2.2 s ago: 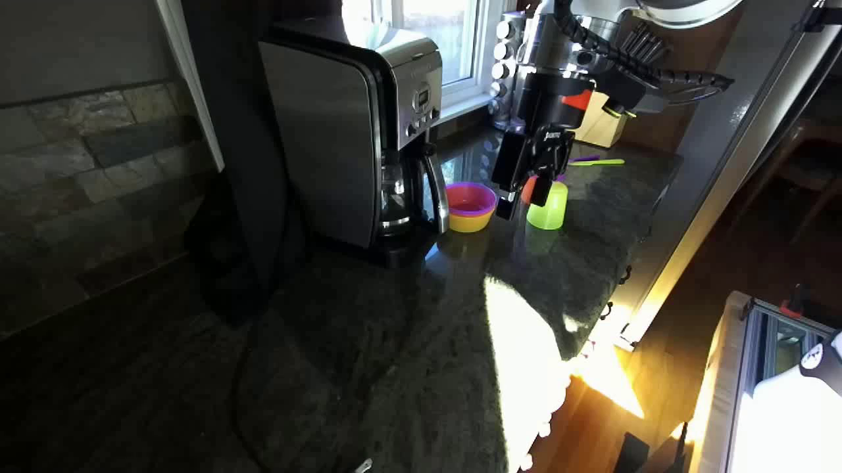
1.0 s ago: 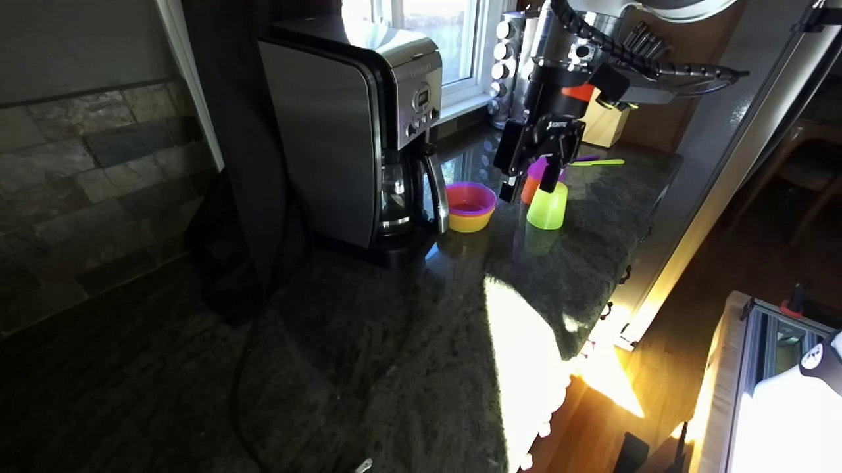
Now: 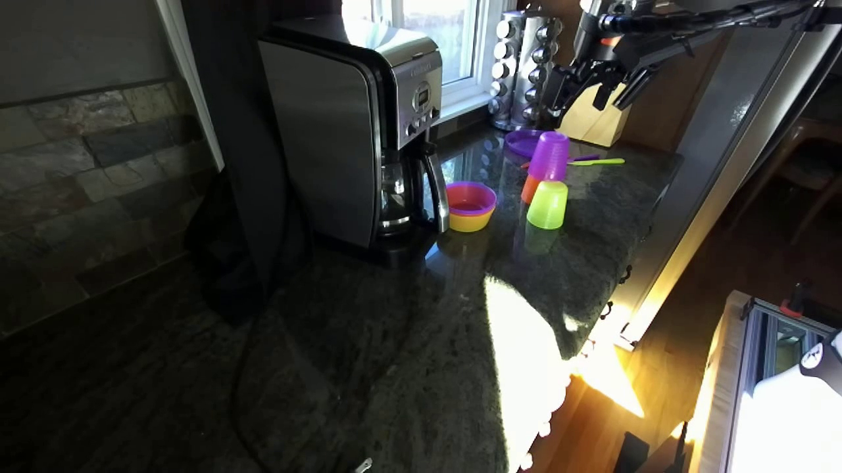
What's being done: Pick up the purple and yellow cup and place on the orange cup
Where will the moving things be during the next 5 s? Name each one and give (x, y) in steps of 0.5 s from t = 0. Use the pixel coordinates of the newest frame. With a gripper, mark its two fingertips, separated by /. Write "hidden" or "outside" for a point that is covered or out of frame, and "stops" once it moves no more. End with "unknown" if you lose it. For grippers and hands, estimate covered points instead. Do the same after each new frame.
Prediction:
gripper: (596, 108)/(556, 125) (599, 107)/(559, 124) (609, 109)/(574, 118) (599, 115)/(566, 122) (585, 120)/(552, 128) (575, 129)/(543, 137) (572, 137)/(541, 146) (566, 142)/(545, 149) (570, 131)/(547, 136) (572, 136)/(549, 142) (567, 148)/(545, 154)

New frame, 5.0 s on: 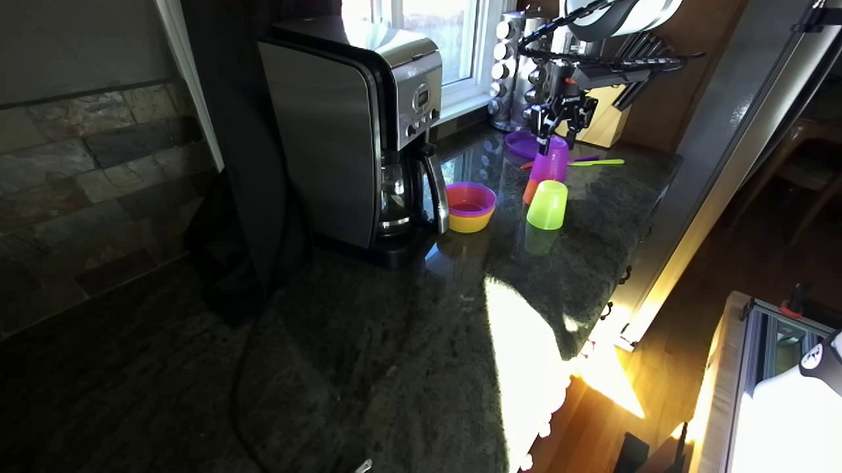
yellow-green plastic cup: (547, 205) (547, 205) (547, 205) (547, 205) (547, 205) (546, 205) (544, 200) (558, 159) (570, 131) (564, 139) (552, 159)
gripper: (567, 148)/(545, 154) (570, 148)/(537, 154) (586, 149)/(545, 155) (584, 166)/(543, 172) (576, 178)/(536, 183) (569, 188)/(534, 191) (564, 191)/(537, 193) (579, 148)/(551, 147) (598, 112)/(569, 108) (586, 120)/(559, 118) (579, 130)/(552, 130)

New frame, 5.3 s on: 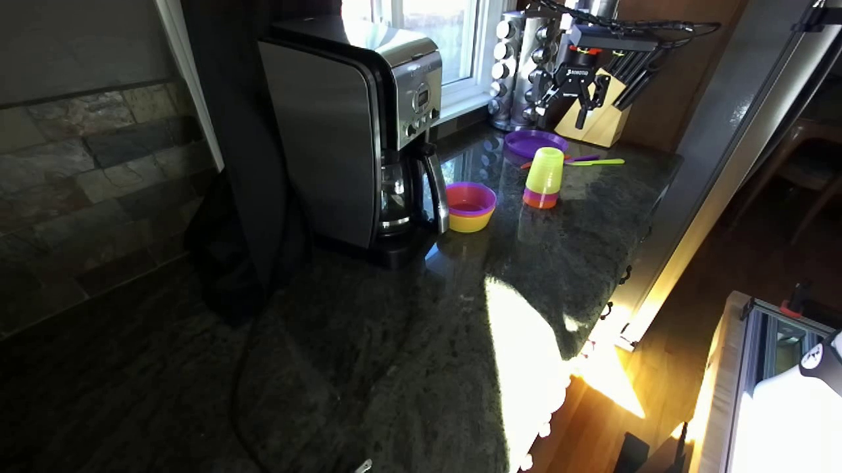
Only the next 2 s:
gripper: (578, 128)/(544, 128) (579, 117)/(540, 116) (592, 88)/(560, 90) (608, 80)/(581, 85) (614, 81)/(587, 87)

